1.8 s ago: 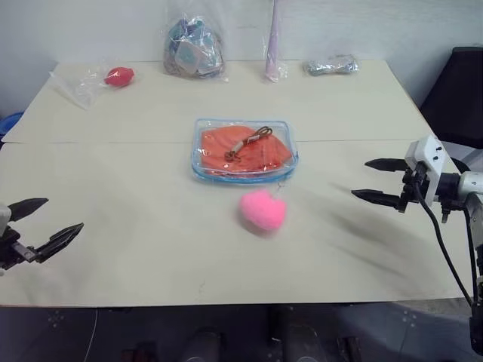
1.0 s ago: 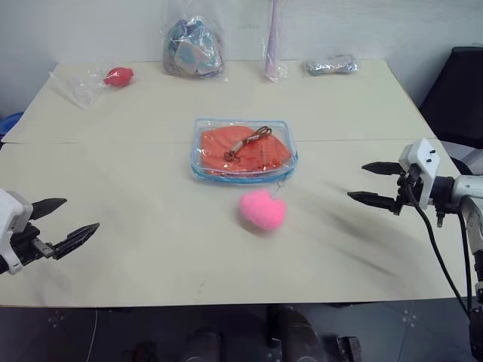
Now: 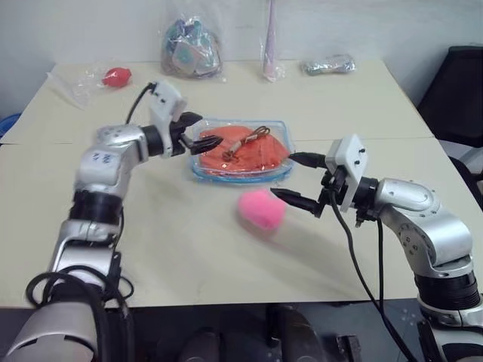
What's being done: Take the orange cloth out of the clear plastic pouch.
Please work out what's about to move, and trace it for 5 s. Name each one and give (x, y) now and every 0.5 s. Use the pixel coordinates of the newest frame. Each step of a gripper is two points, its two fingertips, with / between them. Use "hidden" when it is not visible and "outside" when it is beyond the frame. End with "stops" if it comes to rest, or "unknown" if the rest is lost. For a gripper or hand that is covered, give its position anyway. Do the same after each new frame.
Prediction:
brown cord lanyard: (248, 143) (238, 135) (227, 126) (83, 173) (48, 222) (52, 219) (48, 222) (44, 225) hidden hidden hidden
clear plastic pouch with blue trim: (241, 151) (240, 151) (238, 152) (244, 150) (247, 150) (249, 150) (246, 150) (241, 154) (226, 175) (221, 184) (223, 182)
orange cloth: (241, 150) (239, 150) (237, 150) (244, 149) (245, 149) (248, 149) (246, 149) (240, 154) (226, 174) (221, 183) (223, 181)
pink plush heart charm: (261, 210) (259, 209) (258, 209) (263, 209) (265, 209) (266, 210) (265, 209) (262, 209) (267, 230) (269, 243) (268, 243)
left gripper: (202, 117)/(223, 139) (210, 123)/(220, 137) (217, 129)/(218, 135) (81, 183)/(80, 186) (44, 224)/(46, 228) (152, 130)/(170, 157) (190, 153)/(196, 177) (202, 172)/(202, 184) (183, 197)/(183, 201) (175, 198)/(175, 214) (195, 186)/(199, 214)
right gripper: (288, 156)/(270, 189) (295, 154)/(276, 187) (303, 151)/(282, 184) (275, 156)/(261, 193) (262, 159)/(253, 196) (273, 167)/(266, 206) (283, 171)/(273, 211) (288, 173)/(277, 213) (297, 189)/(292, 231) (302, 198)/(301, 242) (305, 195)/(303, 238)

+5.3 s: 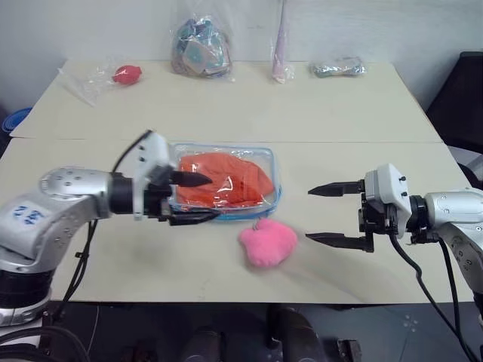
clear plastic pouch with blue trim: (223, 182) (221, 182) (223, 182) (222, 181) (218, 181) (217, 182) (228, 182) (239, 184) (240, 190) stops
orange cloth: (223, 181) (221, 181) (224, 181) (222, 181) (217, 181) (216, 182) (227, 181) (238, 182) (239, 188) stops
pink plush heart charm: (268, 243) (266, 244) (270, 243) (260, 246) (246, 248) (243, 244) (218, 237) (176, 232) (144, 232) (151, 235) (153, 233)
left gripper: (213, 181)/(222, 213) (268, 221)/(266, 255) (264, 234)/(262, 260) (251, 240)/(253, 251) (235, 243)/(237, 253) (232, 240)/(235, 250) (206, 233)/(209, 242) (160, 227)/(163, 236) (120, 225)/(128, 241) (129, 202)/(142, 236) (176, 190)/(178, 225)
right gripper: (307, 192)/(305, 235) (304, 195)/(303, 238) (296, 195)/(295, 238) (285, 200)/(286, 242) (265, 200)/(266, 231) (266, 201)/(266, 216) (280, 196)/(281, 202) (296, 193)/(297, 196) (300, 191)/(301, 209) (295, 186)/(295, 227) (285, 188)/(281, 231)

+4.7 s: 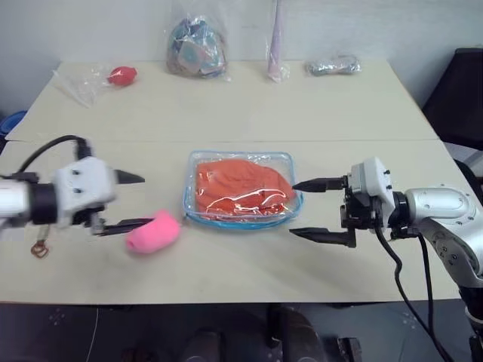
brown cord lanyard: (46, 224) (46, 224) (46, 224) (46, 224) (46, 224) (45, 225) (44, 225) (44, 225) (44, 225) (40, 228) (38, 230)
clear plastic pouch with blue trim: (242, 190) (242, 190) (243, 188) (248, 184) (256, 180) (259, 182) (260, 180) (251, 175) (252, 177) (250, 177) (247, 175)
orange cloth: (241, 188) (241, 188) (242, 185) (246, 182) (254, 179) (256, 181) (256, 180) (248, 175) (249, 178) (246, 177) (241, 173)
pink plush heart charm: (153, 233) (153, 234) (152, 235) (158, 235) (171, 233) (174, 230) (175, 230) (180, 229) (181, 228) (179, 229) (177, 230)
left gripper: (145, 180)/(155, 219) (196, 196)/(193, 229) (198, 197)/(196, 215) (204, 187)/(204, 195) (215, 174)/(215, 179) (222, 179)/(222, 183) (228, 183)/(229, 187) (231, 187)/(231, 191) stops
right gripper: (291, 187)/(289, 230) (281, 189)/(275, 232) (281, 193)/(275, 235) (280, 196)/(274, 235) (279, 198)/(270, 223) (280, 195)/(265, 213) (282, 191)/(263, 218) (276, 183)/(257, 211) (280, 178)/(262, 207) (263, 170)/(252, 204) (249, 176)/(243, 200)

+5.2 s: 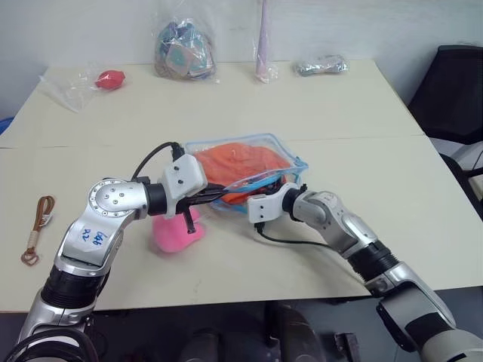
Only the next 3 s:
brown cord lanyard: (38, 230) (44, 225) (46, 224) (46, 224) (46, 224) hidden hidden
clear plastic pouch with blue trim: (246, 173) (254, 172) (257, 170) (252, 170) (244, 169) stops
orange cloth: (241, 172) (253, 177) (263, 192) (320, 170) (389, 140) (404, 158) (399, 184)
left gripper: (228, 188)/(229, 192) (229, 176)/(230, 180) (233, 175)/(234, 179) (226, 180)/(227, 199) (214, 185)/(217, 222) (211, 185)/(213, 226) (206, 190)/(206, 234)
right gripper: (249, 188)/(244, 198) (260, 195)/(258, 202) (273, 206)/(268, 214) (337, 164)/(335, 173) (416, 109)/(417, 119) (426, 144)/(420, 160) (423, 187)/(407, 215)

